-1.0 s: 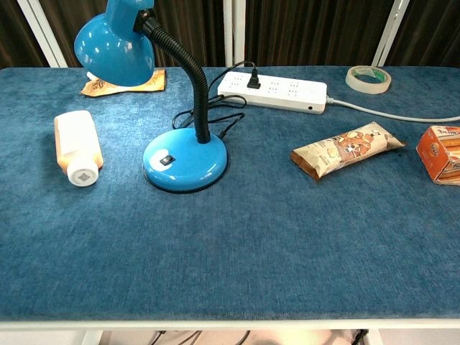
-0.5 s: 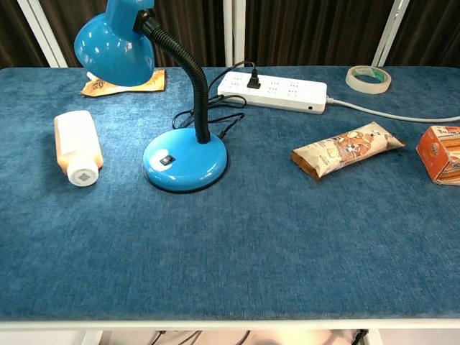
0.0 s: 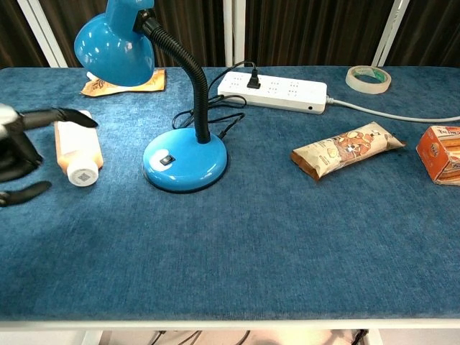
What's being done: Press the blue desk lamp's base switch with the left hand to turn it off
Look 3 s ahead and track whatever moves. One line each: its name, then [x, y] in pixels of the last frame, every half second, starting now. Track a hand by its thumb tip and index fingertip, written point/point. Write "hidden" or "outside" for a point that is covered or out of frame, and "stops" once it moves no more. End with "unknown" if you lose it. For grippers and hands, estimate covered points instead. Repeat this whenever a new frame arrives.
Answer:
left robot hand: [50, 185]/[96, 125] [128, 198]/[167, 153] [136, 199]/[171, 155] [136, 199]/[171, 156] [138, 201]/[175, 157] [139, 196]/[175, 152] outside

